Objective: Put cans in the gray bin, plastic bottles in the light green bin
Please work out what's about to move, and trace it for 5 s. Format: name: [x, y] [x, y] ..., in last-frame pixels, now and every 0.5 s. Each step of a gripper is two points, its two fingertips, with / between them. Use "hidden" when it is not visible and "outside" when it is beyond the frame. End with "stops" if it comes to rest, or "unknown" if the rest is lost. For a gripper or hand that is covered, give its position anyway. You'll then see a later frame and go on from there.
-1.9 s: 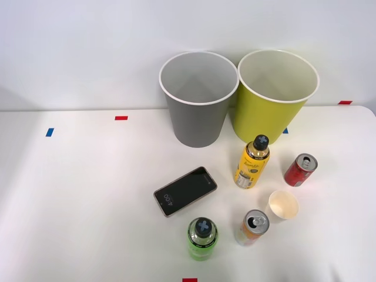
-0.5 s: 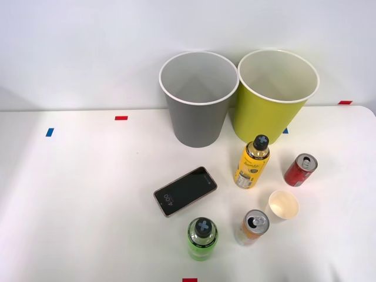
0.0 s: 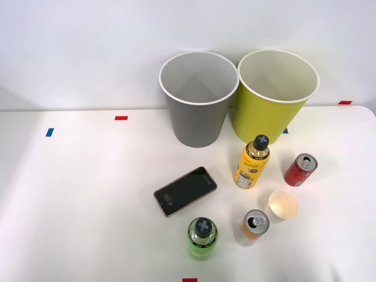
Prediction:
robot's right gripper: outside [312, 280]/outside [329, 261]/outside [335, 236]/outside [324, 215]/[367, 210] [323, 199]/[364, 194] [310, 193]/[348, 187] [311, 188]/[350, 181] [306, 182]/[344, 174] [296, 178]/[332, 169] [287, 169]/[320, 160]

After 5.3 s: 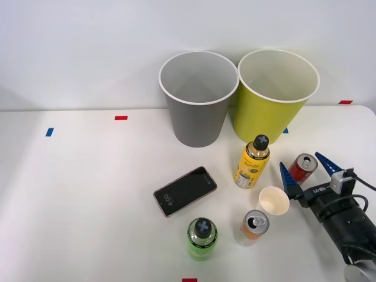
red soda can: [301, 170] [302, 170] [302, 166] [304, 144] [303, 116] [285, 84] [236, 51] [198, 42] [190, 84] hidden hidden
robot's right gripper: [283, 164]/[316, 155] [291, 162]/[307, 158] [297, 158]/[300, 157] [293, 134]/[295, 133] [297, 104]/[300, 103] [281, 73]/[284, 72] [224, 32]/[227, 31] [182, 32]/[185, 31] [171, 35]/[192, 27] [181, 36]/[215, 17] [250, 65]/[285, 51]

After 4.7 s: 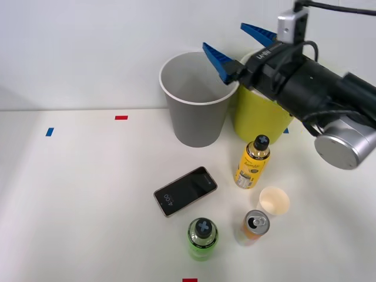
robot's right gripper: [207, 45]/[242, 27] [297, 86]/[334, 75] [357, 146]/outside [337, 182]/outside [335, 191]/outside [342, 197]/outside [337, 240]/outside [307, 275]/[361, 275] outside/[348, 281] stops

